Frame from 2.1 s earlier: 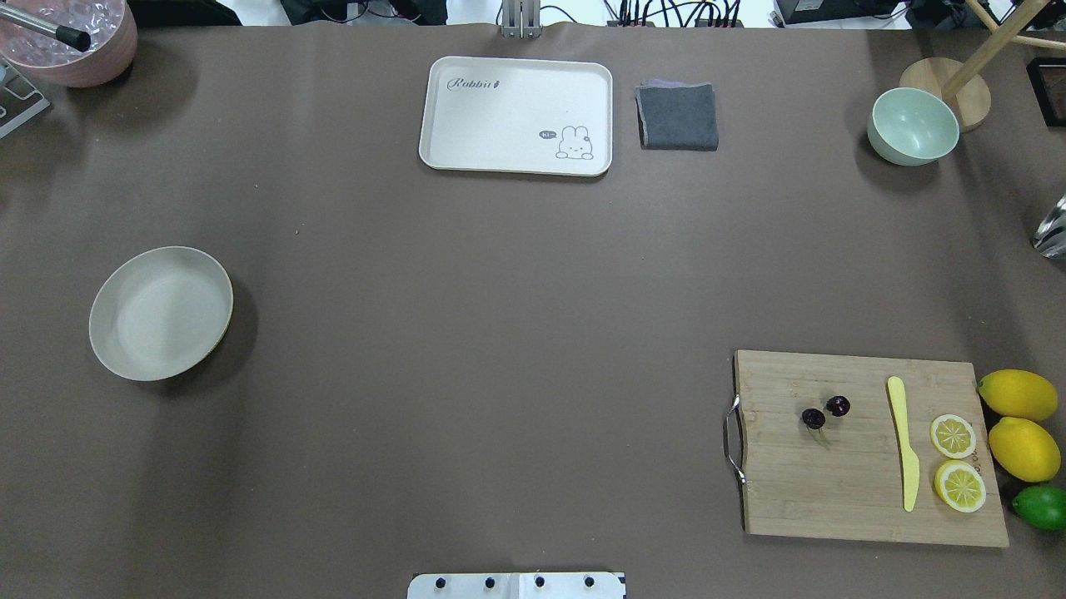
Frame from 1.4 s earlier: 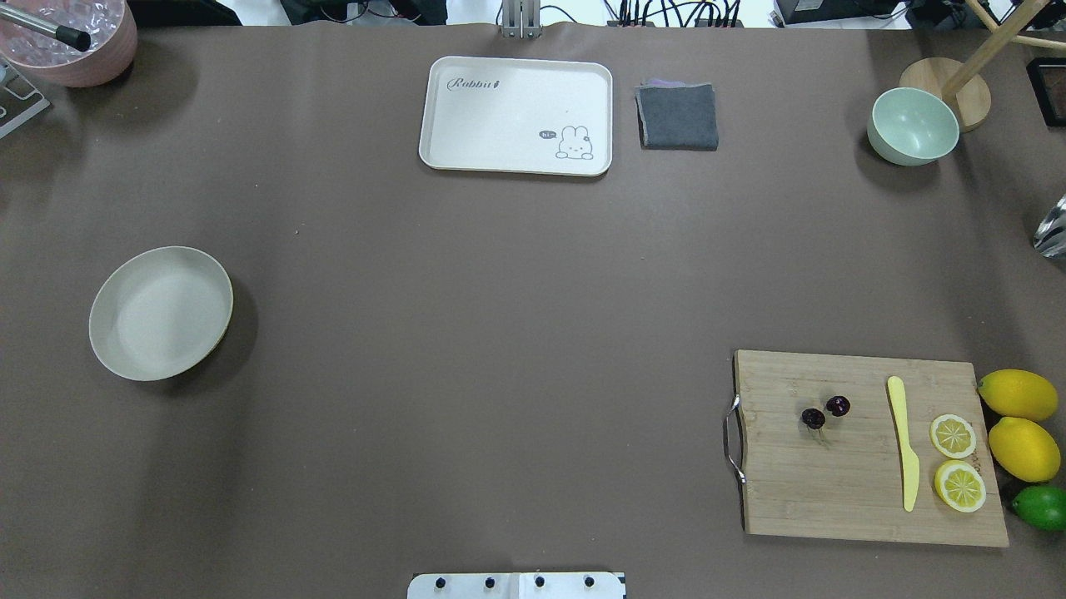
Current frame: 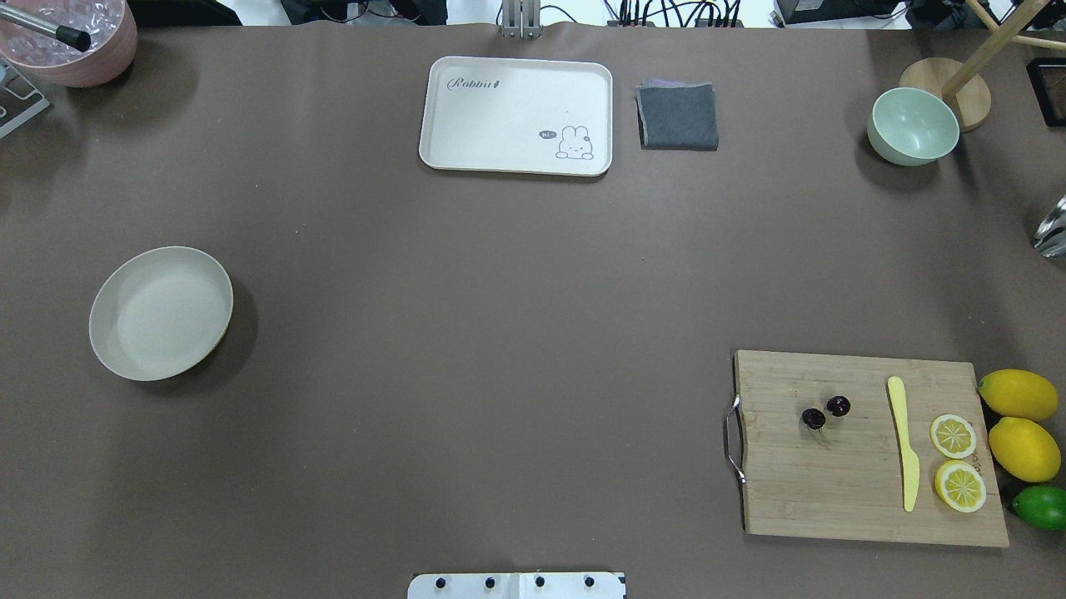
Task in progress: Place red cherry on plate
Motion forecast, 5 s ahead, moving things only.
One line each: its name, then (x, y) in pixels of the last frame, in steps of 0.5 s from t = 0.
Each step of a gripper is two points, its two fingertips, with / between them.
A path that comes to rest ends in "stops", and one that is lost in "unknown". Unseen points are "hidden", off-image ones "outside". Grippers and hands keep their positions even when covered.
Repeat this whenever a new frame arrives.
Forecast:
round cream plate: (160, 313) (160, 313) (160, 313) (160, 313) (165, 312) (184, 301) (219, 242) (254, 183) (358, 220) (504, 314) (537, 358)
robot's left gripper: outside outside (9, 267)/(64, 257) (92, 299)/(145, 293) (119, 304)/(148, 301) (130, 304)/(133, 303) (111, 271)/(114, 270) (155, 200)/(158, 198) (314, 249)/(317, 248) (447, 351)/(450, 350) (477, 393)/(480, 392)

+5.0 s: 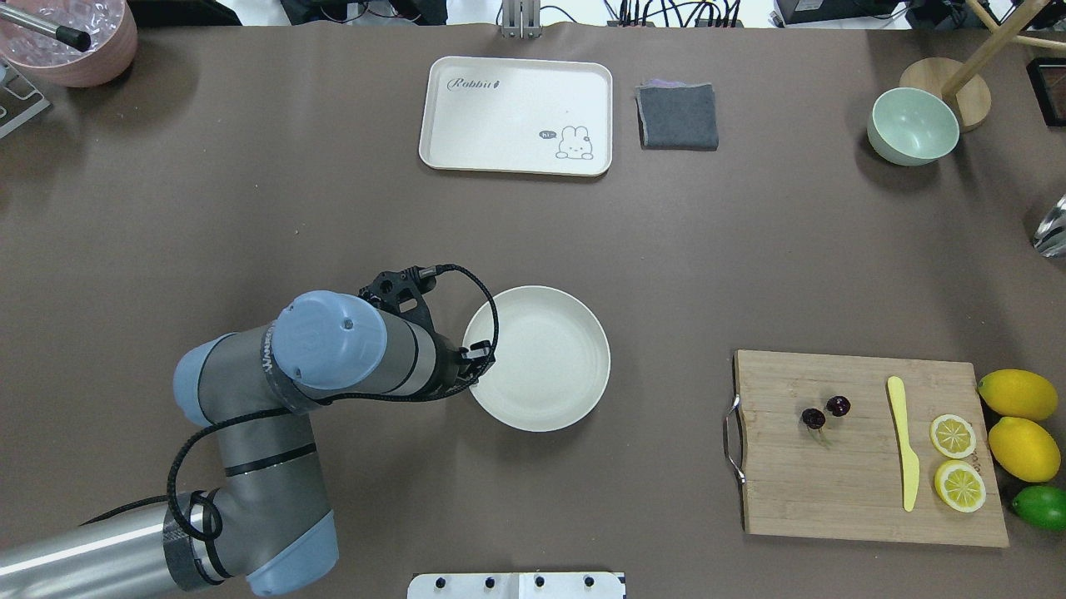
robot's left gripper: (476, 392)/(479, 391) (438, 375)/(471, 361) (247, 289)/(305, 270) outside/(45, 206) outside outside outside outside outside stops
robot's right gripper: outside outside outside outside outside outside outside (1049, 170)/outside (1006, 180)/(1054, 187) (885, 250)/(937, 247) (807, 331)/(862, 317)

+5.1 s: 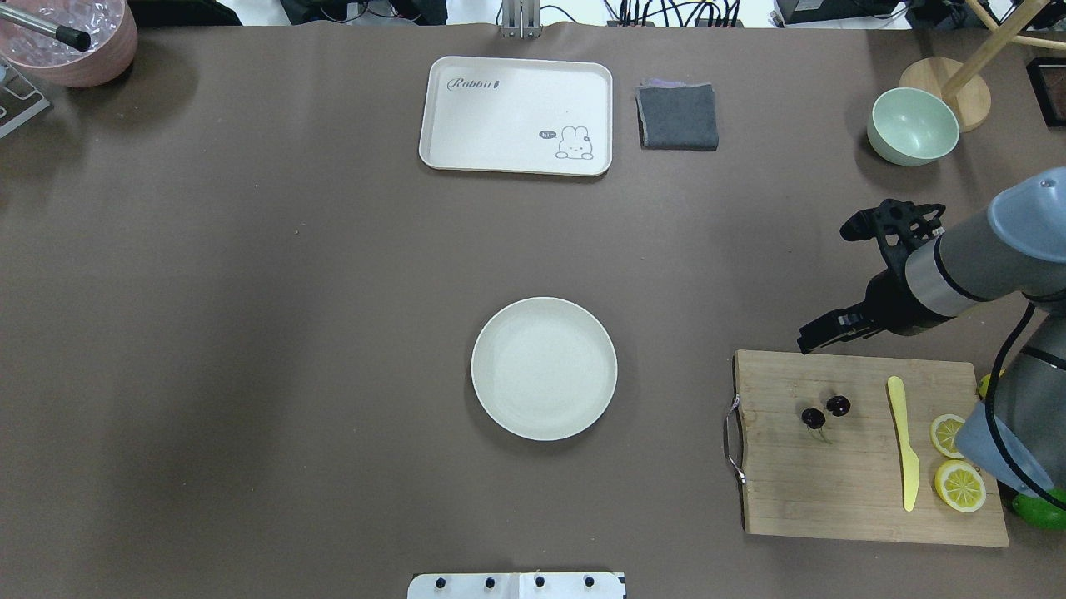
pair of dark red cherries: (826, 413) (826, 413) (826, 413) (826, 413) (826, 413) (826, 413) (826, 413) (810, 380) (741, 366) (643, 369) (545, 372)
robot's right gripper: (803, 344)/(858, 330) (813, 393)/(868, 375) (819, 406)/(874, 387) (831, 407)/(887, 388) (830, 405)/(883, 386) (823, 407)/(872, 391) (826, 407)/(857, 397) (824, 391)/(839, 386) (758, 293)/(774, 291) (637, 289)/(655, 289) (542, 356)/(559, 355)

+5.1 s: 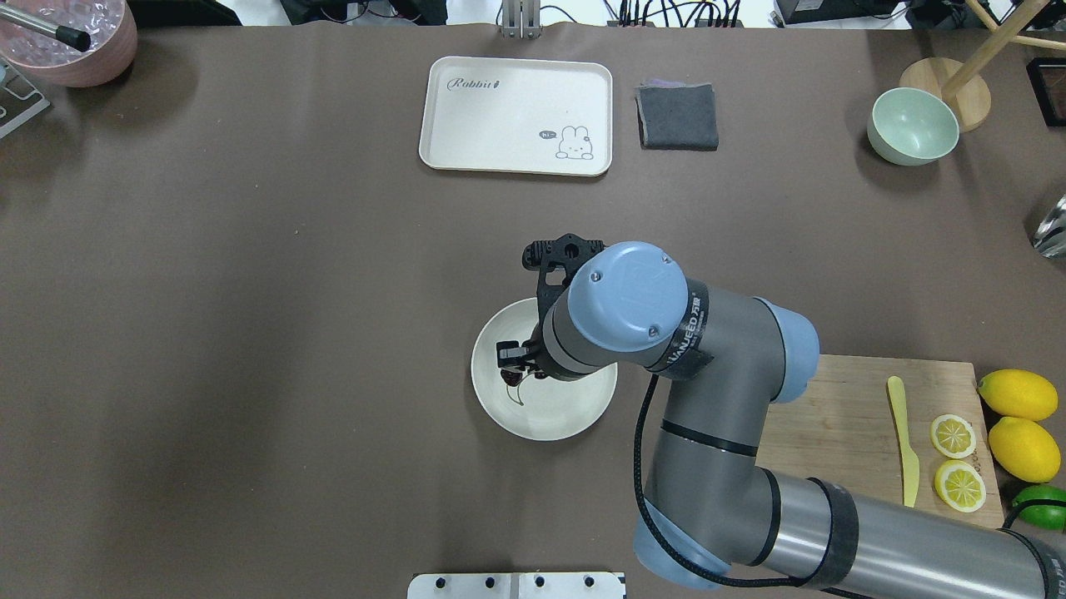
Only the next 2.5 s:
robot's right gripper: (536, 365)/(553, 364) (529, 368)/(566, 367) (618, 288)/(686, 288) (847, 217)/(918, 213) outside outside

